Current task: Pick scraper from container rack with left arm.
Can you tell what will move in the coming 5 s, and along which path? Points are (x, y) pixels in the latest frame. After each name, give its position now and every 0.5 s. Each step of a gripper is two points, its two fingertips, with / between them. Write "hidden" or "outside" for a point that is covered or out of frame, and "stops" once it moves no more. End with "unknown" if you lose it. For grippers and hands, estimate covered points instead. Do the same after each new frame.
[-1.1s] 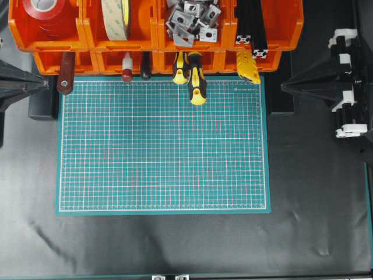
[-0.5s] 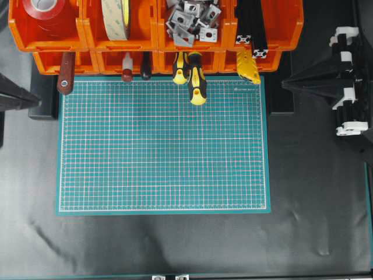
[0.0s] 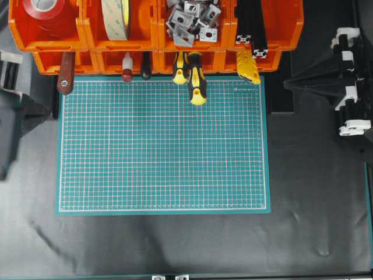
scraper with wooden handle: (69, 45) (69, 45) (69, 45) (69, 45) (69, 45) (69, 45) (69, 46) (68, 48) (60, 74) (93, 132) (175, 150)
robot's left gripper: (50, 108)/(50, 112) (48, 108)/(49, 111) (59, 117)/(60, 121) (58, 88)/(66, 124) (59, 70)/(68, 112) (70, 62)/(78, 103) (71, 74)/(74, 91) (65, 79)/(69, 94) (47, 102)/(48, 115) (74, 171)/(72, 182) (158, 176)/(153, 185)
robot's right gripper: (289, 84)/(288, 78) (289, 87)/(288, 81) (289, 87)/(288, 81) (292, 86)/(292, 80) (294, 87)/(293, 81) (295, 86)/(295, 80) (300, 82)/(300, 77) (301, 81)/(301, 75) (306, 79)/(305, 73) (309, 83)/(308, 77) (318, 81)/(316, 75)

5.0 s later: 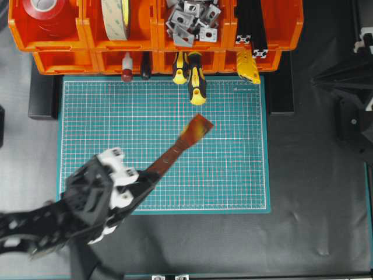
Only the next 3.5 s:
scraper with wooden handle: (175, 150) (175, 142) (176, 130) (180, 130) (184, 134) (178, 136) (171, 139) (164, 141)
robot's left gripper: (158, 176)/(153, 185) (171, 152)/(166, 162) (173, 139)/(168, 149) (179, 138)/(174, 148) (182, 124)/(171, 164) (150, 124)/(163, 166) (127, 139)/(138, 180) (70, 134)/(62, 183)
robot's right gripper: (317, 81)/(316, 75) (333, 76)/(331, 70) (332, 78)/(331, 72) (332, 78)/(330, 72) (331, 79)/(330, 73) (331, 79)/(330, 73) (324, 82)/(323, 76) (324, 82)/(323, 76)

